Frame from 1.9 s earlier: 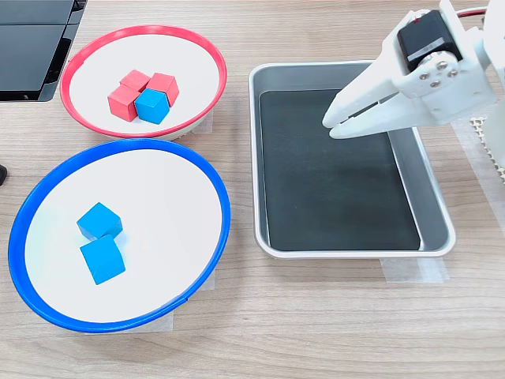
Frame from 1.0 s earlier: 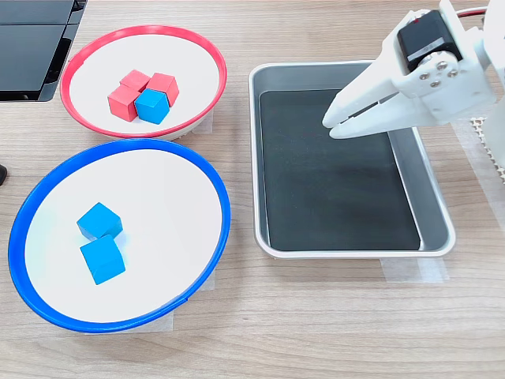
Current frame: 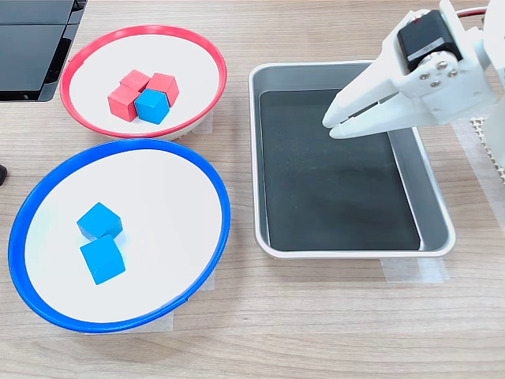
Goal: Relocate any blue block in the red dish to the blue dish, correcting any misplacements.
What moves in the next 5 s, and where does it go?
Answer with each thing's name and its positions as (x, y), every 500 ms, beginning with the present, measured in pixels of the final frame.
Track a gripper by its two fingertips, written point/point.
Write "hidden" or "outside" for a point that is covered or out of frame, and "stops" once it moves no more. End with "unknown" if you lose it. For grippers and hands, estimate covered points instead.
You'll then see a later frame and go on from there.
gripper: (334, 133)/(334, 132) (335, 136)/(334, 136) (336, 130)/(336, 130) (281, 46)/(281, 46) (222, 65)/(222, 65) (181, 69)/(181, 69) (185, 89)/(177, 80) (174, 104)/(162, 89) (167, 115)/(155, 99) (163, 118)/(151, 100) (166, 127)/(155, 110)

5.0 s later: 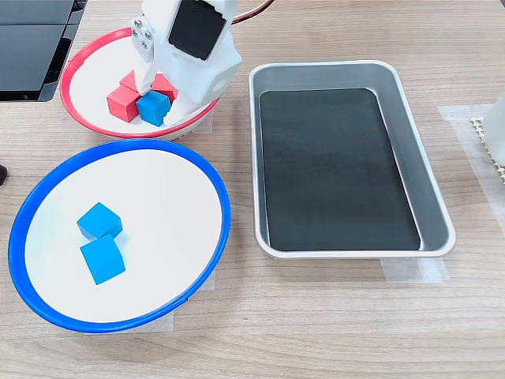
blue cube: (153, 107) (153, 107) (154, 108) (156, 109) (158, 111) (158, 111) (158, 108) (161, 105) (145, 72) (109, 90) (124, 159)
red cube: (164, 89) (164, 89) (164, 89) (166, 89) (167, 89) (173, 88) hidden hidden (178, 83) hidden hidden
gripper: (166, 127)/(155, 110) (165, 125)/(153, 108) (167, 125)/(157, 107) (166, 137)/(156, 119) (169, 137)/(161, 120) (170, 135)/(165, 120) (171, 135)/(169, 120) (163, 136)/(162, 127) (159, 118)/(158, 117) (69, 60)/(68, 59) (142, 202)/(141, 202)

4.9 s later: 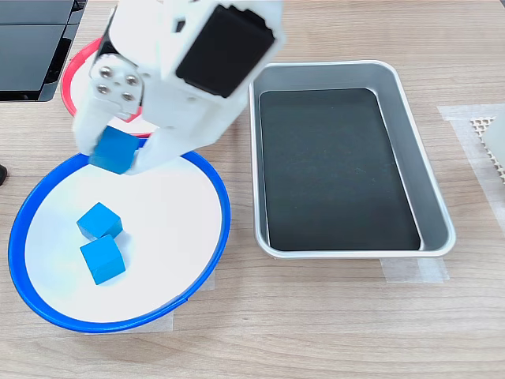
blue cube: (114, 150) (163, 195) (150, 216) (144, 227) stops
blue cube: (99, 223) (99, 223) (99, 223) (87, 221) (101, 223) (109, 225) stops
gripper: (101, 176)/(100, 175) (174, 221)/(173, 221) (165, 241)/(164, 241) (165, 243)/(139, 234) (143, 196)/(111, 185) (190, 96)/(190, 95) (310, 107)/(310, 107) (335, 131)/(335, 131) (337, 139)/(336, 139) stops

